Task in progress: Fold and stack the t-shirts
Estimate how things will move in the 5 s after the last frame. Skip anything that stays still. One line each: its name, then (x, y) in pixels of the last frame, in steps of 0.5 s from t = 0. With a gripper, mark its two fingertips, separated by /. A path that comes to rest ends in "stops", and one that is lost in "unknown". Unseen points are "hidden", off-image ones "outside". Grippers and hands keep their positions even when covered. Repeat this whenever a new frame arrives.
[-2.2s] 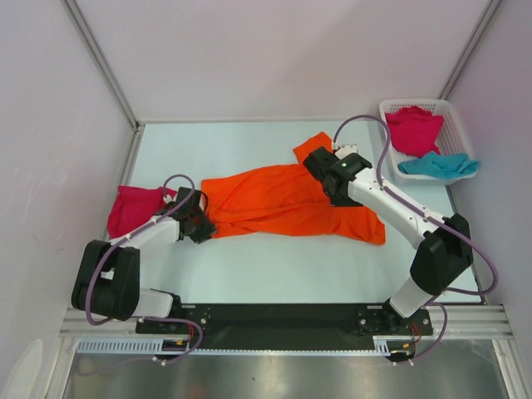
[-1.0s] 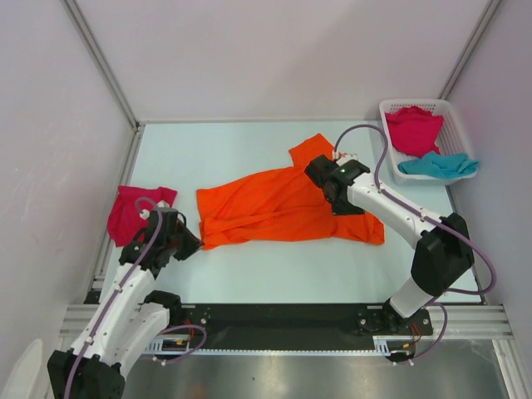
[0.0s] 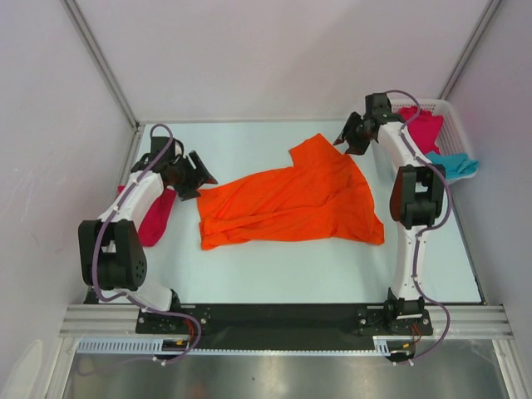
robot's left gripper: (201, 194)/(216, 182) (200, 195)/(216, 184) (200, 199)/(217, 188) (200, 202)/(217, 191) (204, 205)/(212, 199) (187, 179)/(203, 167) (189, 185)/(203, 172) (201, 188)/(206, 183) (207, 185)/(207, 185) (200, 170)/(200, 170) (202, 197)/(202, 197)
robot's right gripper: (335, 145)/(346, 152) (334, 148)/(345, 154) (335, 143)/(345, 150) (310, 149)/(314, 152) (316, 154)/(316, 154) (325, 159)/(325, 159) (329, 155)/(329, 155) (330, 157)/(330, 157) (334, 157)/(334, 157) (351, 153)/(351, 153) (348, 190)/(348, 190)

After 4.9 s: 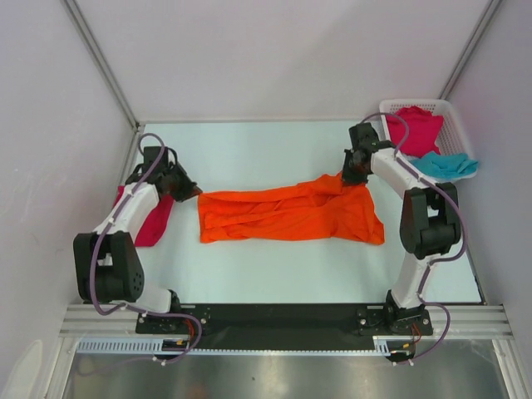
robot's left gripper: (201, 191)/(201, 191) (204, 206)/(204, 206) (204, 215)/(204, 215) (201, 218)/(204, 216) (197, 222)/(208, 213) (200, 219)/(211, 210) (201, 219)/(212, 210) (202, 217)/(211, 211) stops
robot's right gripper: (346, 184)/(346, 184) (361, 193)/(361, 193) (367, 204)/(367, 204) (358, 210)/(370, 212) (354, 194)/(368, 197) (339, 187)/(353, 189) (335, 195)/(348, 197) (337, 201)/(337, 201) (342, 217)/(342, 217) (345, 220)/(345, 220) (346, 226)/(346, 226)

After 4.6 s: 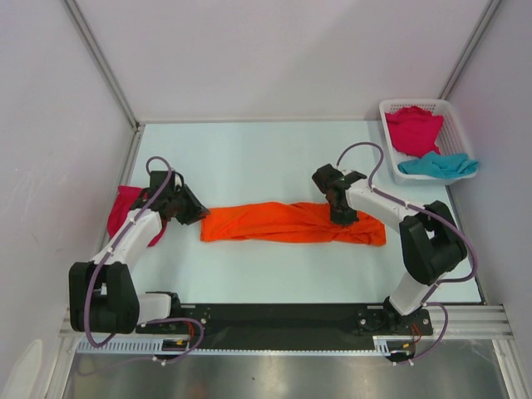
robot's right gripper: (347, 225)/(347, 225) (345, 224)/(345, 224) (345, 216)/(345, 216) (349, 210)/(349, 210) (350, 201)/(350, 201) (350, 203)/(350, 203) (347, 200)/(352, 200) (348, 204)/(348, 204) (347, 211)/(350, 211) (347, 212)/(349, 212) (347, 216)/(347, 216)

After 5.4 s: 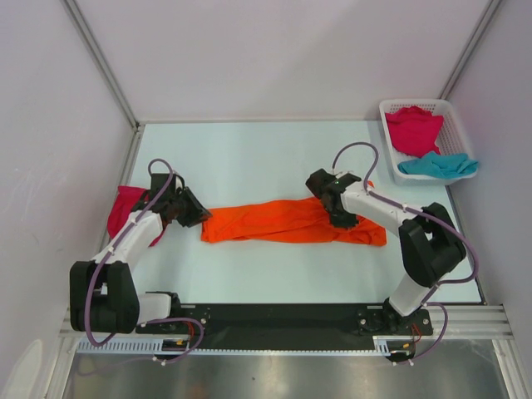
orange t-shirt: (298, 221) (299, 220) (299, 220) (299, 220) (299, 220) (300, 220) (302, 218) (305, 212) stops
robot's right gripper: (348, 226)/(351, 226) (341, 234)/(348, 233) (345, 207)/(352, 206) (350, 230)/(357, 229) (345, 244)/(352, 243) (347, 208)/(358, 208) (348, 197)/(359, 198) (353, 181)/(353, 181) (356, 176)/(364, 177) (358, 179)/(368, 181) (359, 218)/(369, 219)

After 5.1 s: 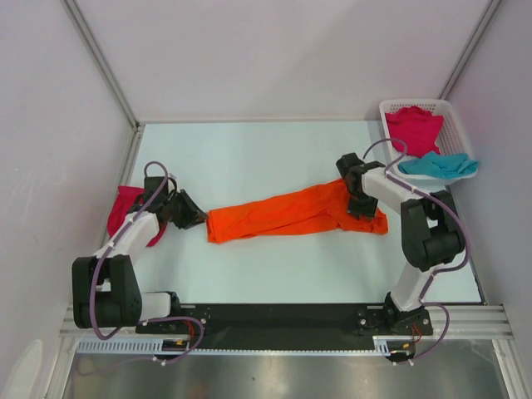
robot's left gripper: (204, 220)/(207, 217) (204, 219)/(208, 217) (203, 220)/(206, 217) (203, 220)/(206, 217) (202, 221)/(205, 218) (202, 221)/(205, 219) (201, 221)/(209, 214) (218, 229)/(228, 222) (206, 234)/(216, 226) (217, 232)/(222, 228) (220, 225)/(220, 225)
robot's right gripper: (360, 218)/(369, 219) (361, 205)/(371, 207) (367, 193)/(377, 195) (370, 197)/(372, 197) (380, 188)/(380, 188) (378, 187)/(384, 188) (370, 167)/(379, 168) (363, 167)/(373, 168) (356, 180)/(366, 181) (359, 181)/(370, 183) (356, 188)/(366, 190)

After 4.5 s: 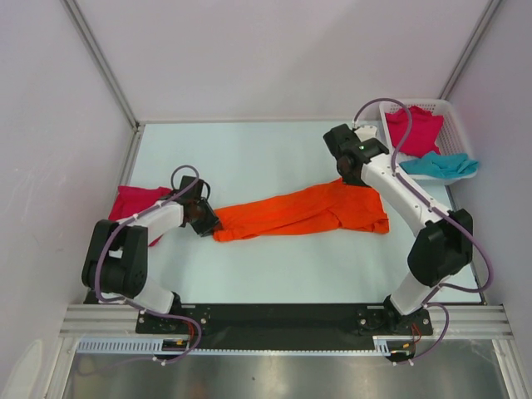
orange t-shirt: (308, 209) (307, 210) (305, 212) (302, 213) (299, 210) (296, 207) stops
robot's left gripper: (216, 232)/(222, 228) (220, 226)/(220, 226) (214, 229)/(214, 229) (214, 247)/(214, 247) (228, 271)/(228, 271) (247, 275)/(247, 275) (241, 272)/(241, 272) (237, 272)/(237, 272) stops
robot's right gripper: (359, 181)/(369, 183) (357, 188)/(367, 189) (340, 204)/(349, 204) (336, 190)/(345, 190) (329, 184)/(338, 184) (320, 177)/(329, 177) (307, 162)/(316, 163) (295, 170)/(305, 169) (297, 210)/(303, 209) (303, 209)/(303, 209) (303, 210)/(303, 210)

